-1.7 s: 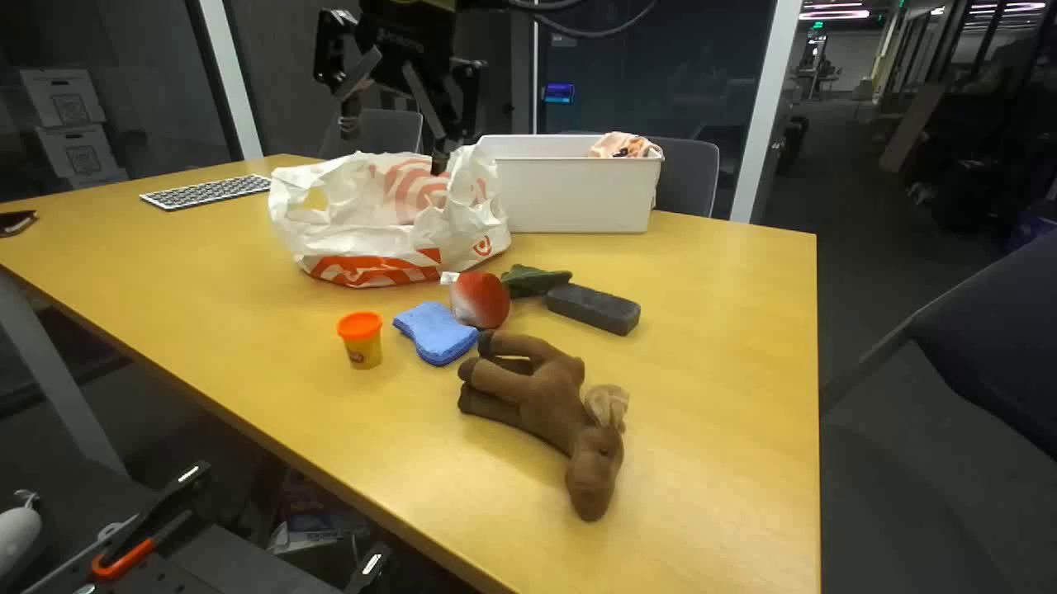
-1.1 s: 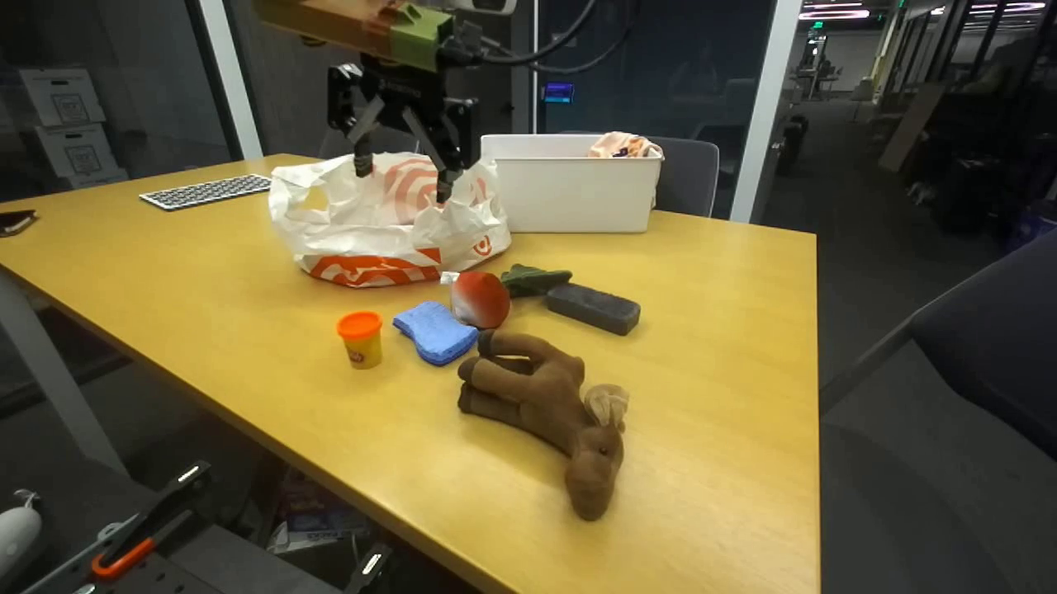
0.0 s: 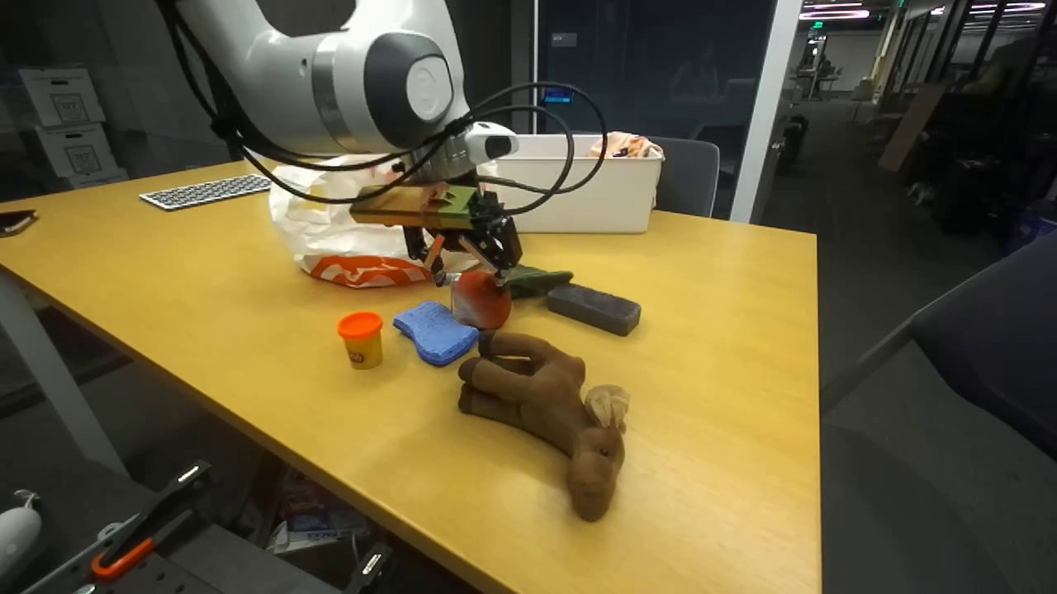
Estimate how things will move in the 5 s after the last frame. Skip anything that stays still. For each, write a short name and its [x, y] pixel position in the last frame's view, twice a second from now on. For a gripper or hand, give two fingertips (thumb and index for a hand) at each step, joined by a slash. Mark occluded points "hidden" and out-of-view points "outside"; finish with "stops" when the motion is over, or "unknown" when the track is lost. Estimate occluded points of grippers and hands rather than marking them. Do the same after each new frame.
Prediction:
red plush radish with green leaves: [499, 294] [510, 271] [521, 249] [519, 211] [432, 140] [324, 134] [298, 150] [350, 164] [370, 183] [352, 203] [348, 210]
gripper: [500, 290]/[443, 285] [512, 301]/[483, 301] [501, 296]/[492, 295] [522, 194]/[513, 195] [427, 115]/[416, 118] [301, 115]/[289, 118] [285, 136]/[275, 140] [357, 145]/[350, 149] [379, 173]/[373, 177] [354, 191]/[347, 193] [369, 193]/[340, 203]

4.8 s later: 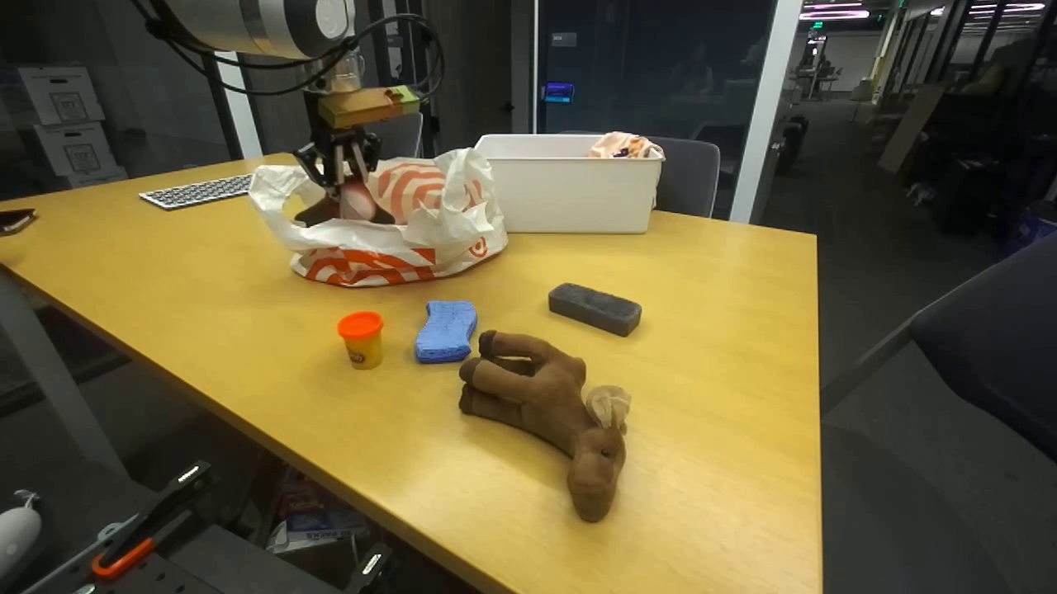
blue sponge: [446, 330] [446, 330] [446, 330] [446, 330] [446, 330] [446, 330] [456, 314] [470, 290] [446, 259] [387, 222] [328, 185]
gripper: [359, 199]/[342, 205] [386, 166]/[341, 180] [438, 152]/[378, 161] [457, 234]/[387, 230] [462, 294]/[402, 280] [474, 325]/[416, 311] [474, 335]/[434, 328] [486, 315]/[454, 312] [500, 208]/[471, 210] [378, 122]/[348, 128] [321, 154]/[296, 160]

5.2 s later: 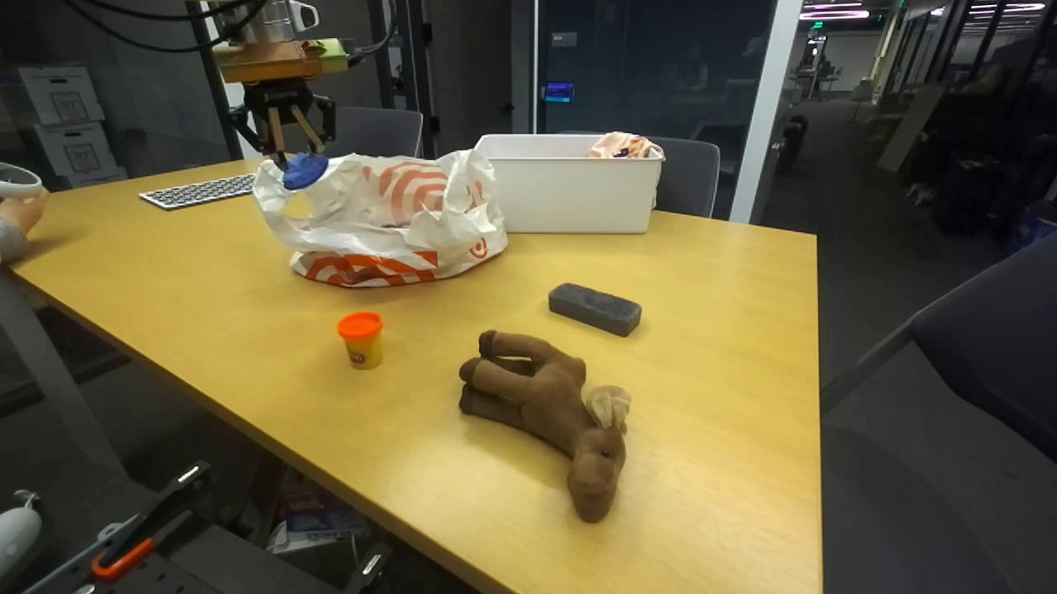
blue sponge: [304, 170] [327, 189] [351, 208] [366, 222] stops
human hand: [20, 198]/[46, 191] [14, 193]/[34, 191] [7, 188]/[23, 191] [3, 185]/[15, 191] outside outside outside outside outside outside outside
gripper: [314, 168]/[291, 173] [347, 147]/[329, 153] [372, 153]/[353, 159] [378, 134]/[333, 143] [458, 148]/[404, 154] [512, 173]/[445, 172] [512, 229]/[446, 227] [541, 235]/[479, 243] [609, 256]/[562, 283] [613, 272]/[575, 302] [610, 298]/[582, 320]

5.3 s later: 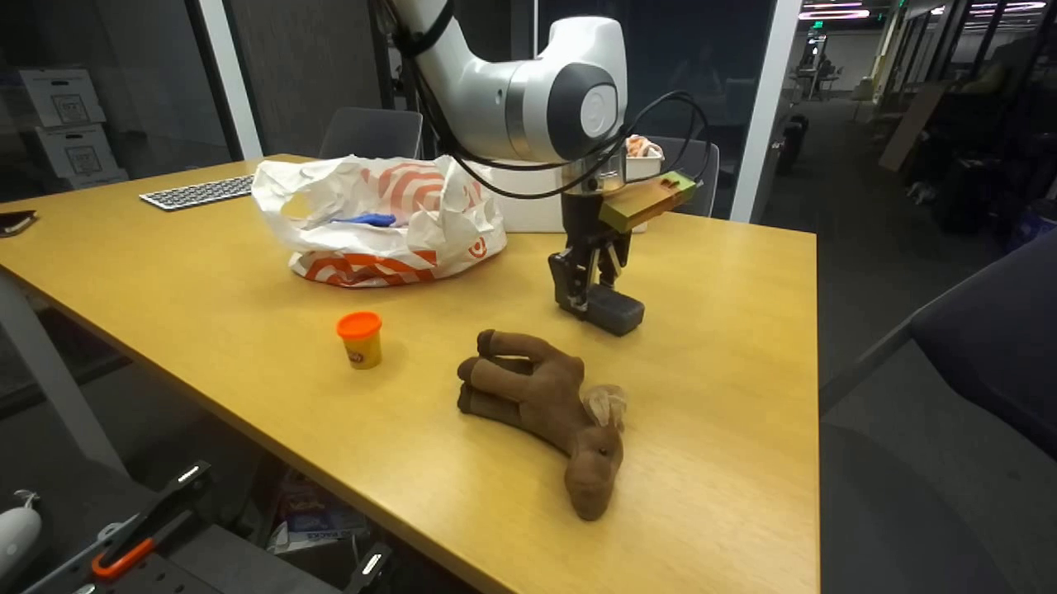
dark grey rectangular eraser: [600, 307] [610, 225] [510, 141] [427, 144] [388, 183] [392, 206] [395, 212] [402, 214] [413, 216] stops
white and red plastic bag: [383, 221] [383, 221] [383, 221] [383, 221] [383, 221] [383, 221] [384, 221] [393, 224] [405, 227] stops
gripper: [607, 301]/[583, 316] [620, 225]/[591, 239] [541, 119]/[511, 134] [423, 140]/[399, 154] [397, 191]/[382, 205] [387, 164]/[372, 185] [460, 166]/[433, 188] [472, 154]/[415, 159] [498, 139]/[420, 129] [551, 249]/[476, 250] [559, 340]/[477, 339]

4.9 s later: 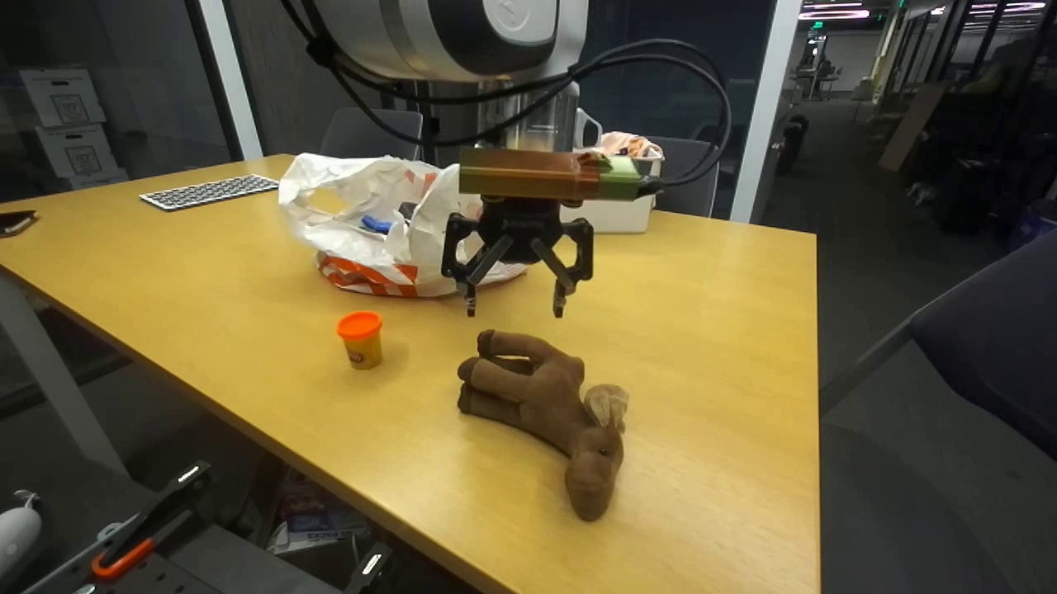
brown plush moose: [552, 414] [558, 407] [565, 399] [592, 330] [604, 130] [468, 31] [406, 103] [384, 173] [332, 178] [357, 178] [389, 200]
gripper: [556, 316]/[476, 316] [575, 391]/[498, 392] [561, 415]/[530, 414] [601, 336]/[594, 337] [621, 122]/[613, 127] [472, 10]/[467, 16] [395, 87]/[391, 91] [378, 172]/[374, 175] [331, 176]/[326, 177] [355, 177]/[350, 178] [399, 207]/[395, 209]

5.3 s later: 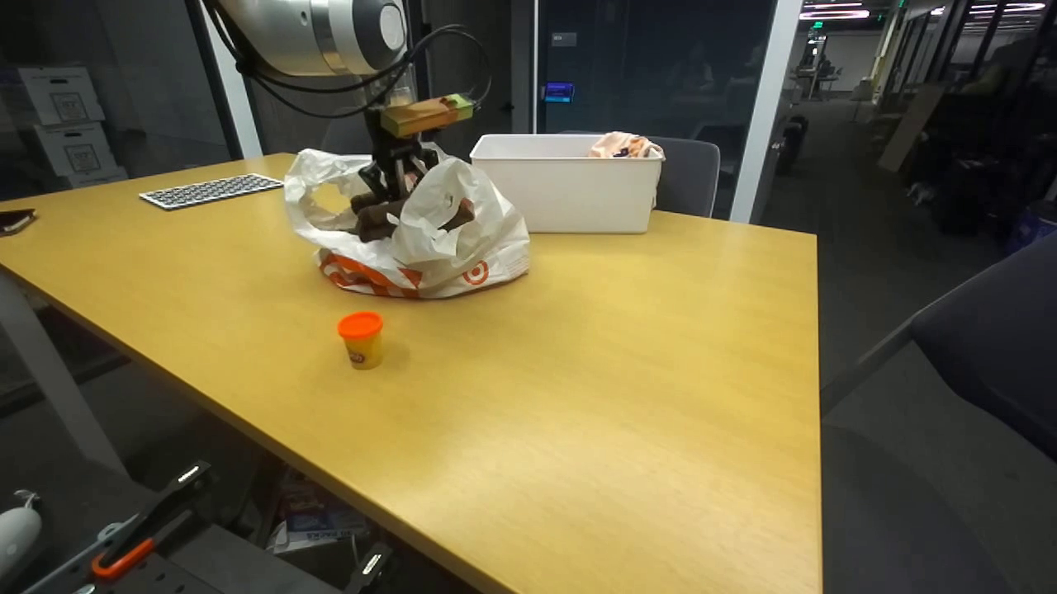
yellow Play-Doh tub with orange lid: [362, 340] [362, 340] [362, 340] [362, 340] [362, 340] [362, 340] [362, 340] [362, 340] [362, 340] [361, 327] [360, 305]
gripper: [417, 214]/[406, 219] [436, 174]/[401, 190] [456, 141]/[396, 144] [485, 125]/[420, 132] [467, 193]/[395, 193] [429, 254]/[351, 253] [414, 296]/[335, 298] [397, 318]/[318, 318] [392, 339]/[316, 340] [375, 351]/[337, 352] [381, 323]/[342, 327]

